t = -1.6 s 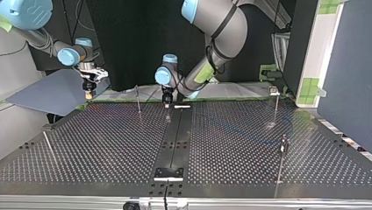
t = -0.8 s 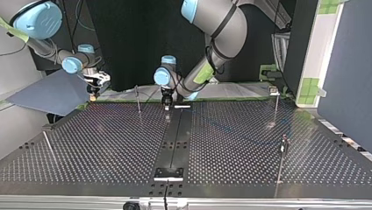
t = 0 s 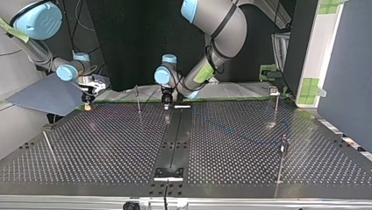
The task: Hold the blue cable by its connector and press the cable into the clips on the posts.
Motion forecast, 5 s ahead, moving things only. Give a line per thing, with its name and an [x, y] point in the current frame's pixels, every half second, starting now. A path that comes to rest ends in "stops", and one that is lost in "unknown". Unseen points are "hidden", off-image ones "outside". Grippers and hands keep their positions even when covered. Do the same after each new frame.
blue cable: [199, 115] [199, 110] [198, 106] [198, 102] [197, 106] stops
robot's left gripper: [167, 108] [164, 103] [155, 85] [147, 78] [147, 84] [141, 80] [140, 83] [141, 84] [142, 84] [143, 83] [139, 77]

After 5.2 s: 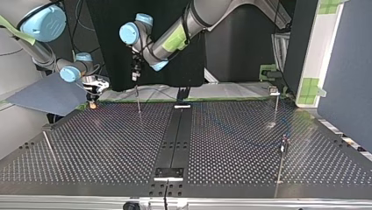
robot's left gripper: [137, 78] [143, 77] [148, 76] [148, 73] [151, 66] [156, 58] [166, 52] [180, 46] [189, 37] [199, 28] [199, 28]
robot's right gripper: [96, 104] [96, 104] [98, 104] [99, 104] [99, 105] [100, 105] [103, 104] [98, 105] [95, 110] [98, 119] [98, 119]

